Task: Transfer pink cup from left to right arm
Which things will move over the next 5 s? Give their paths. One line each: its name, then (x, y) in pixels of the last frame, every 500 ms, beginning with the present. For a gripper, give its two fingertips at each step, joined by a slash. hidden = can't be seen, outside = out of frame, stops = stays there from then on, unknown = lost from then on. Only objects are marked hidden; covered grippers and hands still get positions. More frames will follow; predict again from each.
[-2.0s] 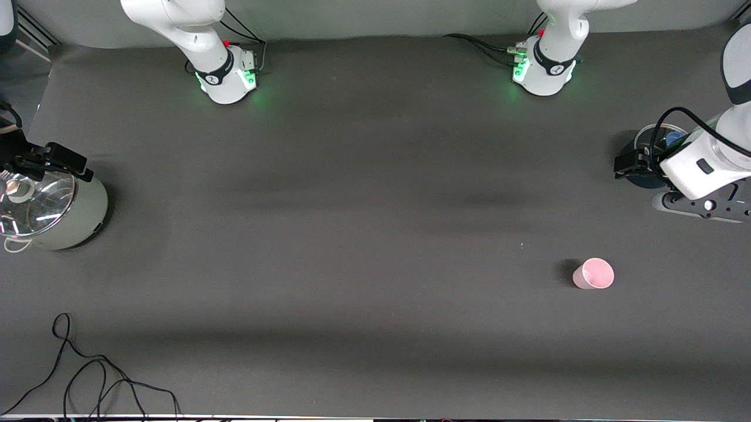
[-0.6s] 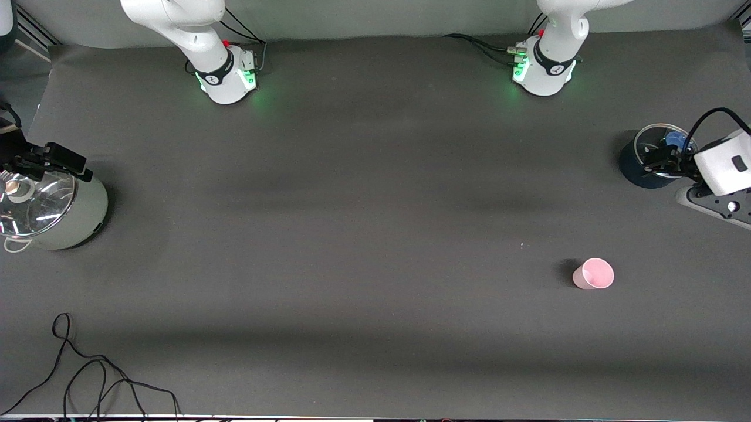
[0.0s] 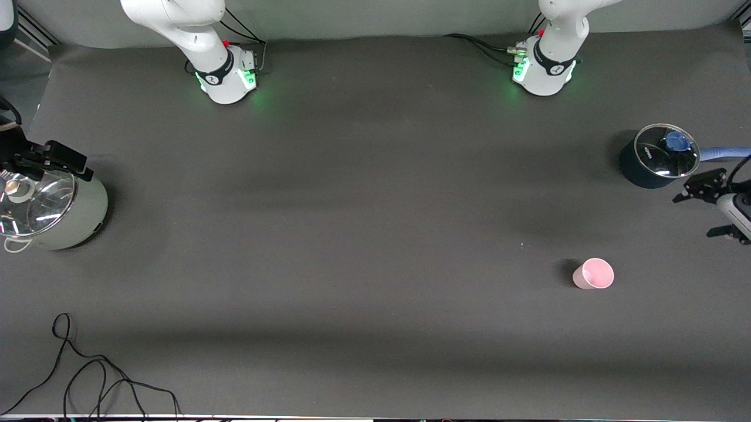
pink cup: (594, 274) (594, 274) (594, 274) (593, 274) (592, 274) (589, 274) (587, 274) (588, 276) (577, 283) (526, 311) (459, 344)
robot's left gripper: (676, 201)/(707, 234) (670, 227)/(687, 262) (638, 240)/(647, 271) (609, 247)/(618, 277) (591, 253)/(600, 282) (587, 258)/(596, 289) (571, 264)/(581, 295) (568, 268)/(577, 295) (560, 276)/(567, 297) (511, 307)/(520, 332) (435, 334)/(450, 358)

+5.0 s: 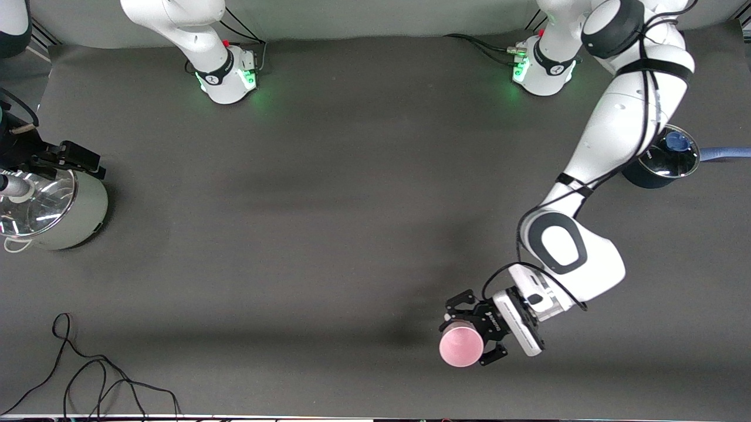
pink cup: (461, 345) (403, 326) (340, 280) (296, 240) (285, 221) (283, 221) (287, 224) stops
robot's left gripper: (436, 333)/(451, 358) (389, 328)/(407, 353) (315, 276)/(334, 295) (282, 247)/(300, 267) (273, 233)/(291, 252) (272, 232)/(289, 251) (274, 235)/(291, 253) stops
robot's right gripper: (57, 175)/(102, 175) (57, 175)/(102, 175) (57, 175)/(102, 175) (57, 175)/(102, 175) (79, 179)/(126, 173) (135, 202)/(183, 194) (193, 208)/(241, 203) (216, 210)/(260, 216) (229, 225)/(270, 233) (236, 223)/(277, 231) (251, 221)/(277, 225)

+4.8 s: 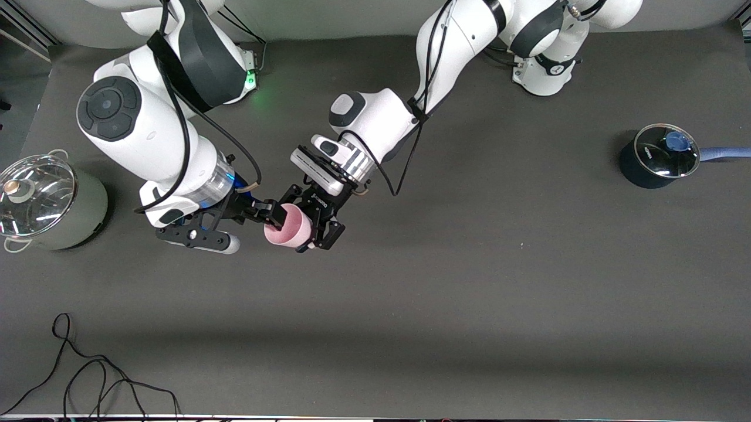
pink cup: (289, 226) (287, 225) (286, 224) (286, 224) (283, 226) (272, 234) (212, 253) (133, 259) (74, 257) (74, 263) (112, 276)
robot's left gripper: (276, 238)/(294, 256) (274, 235)/(292, 254) (274, 235)/(292, 253) (273, 235)/(291, 254) (273, 235)/(291, 254) (274, 231)/(302, 258) (299, 254)/(328, 282) (361, 289)/(381, 329) (459, 257)/(471, 304) (571, 233)/(584, 278) (632, 227)/(658, 270)
robot's right gripper: (244, 220)/(280, 226) (266, 221)/(272, 221) (269, 221)/(271, 221) (268, 221)/(269, 221) (267, 221)/(269, 222) (253, 229)/(255, 230) (190, 258)/(192, 258) (123, 268)/(125, 267) (31, 259)/(33, 258) (52, 269)/(54, 269) (100, 284)/(102, 283)

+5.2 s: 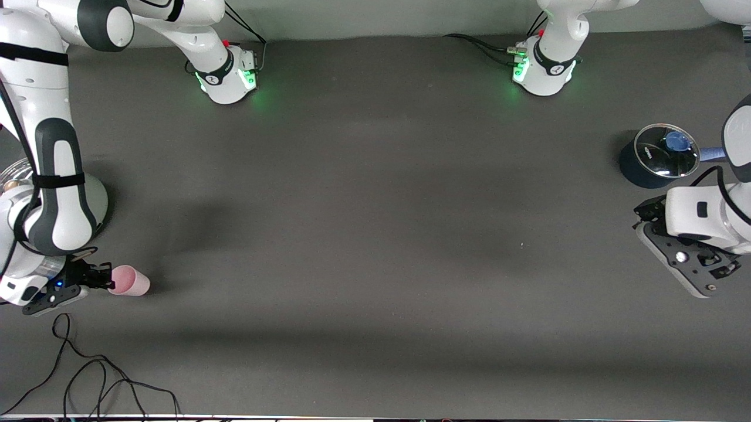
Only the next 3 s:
robot's left gripper: (637, 226)/(674, 264) (604, 204)/(652, 221) (609, 186)/(658, 203) (621, 185)/(671, 199) (608, 174)/(656, 187) (609, 172)/(659, 181) (623, 171)/(673, 180)
robot's right gripper: (111, 285)/(112, 285) (108, 291)/(119, 287) (57, 285)/(92, 269) (28, 236)/(71, 221) (46, 194)/(92, 185) (56, 177)/(103, 173) (44, 175)/(91, 172)

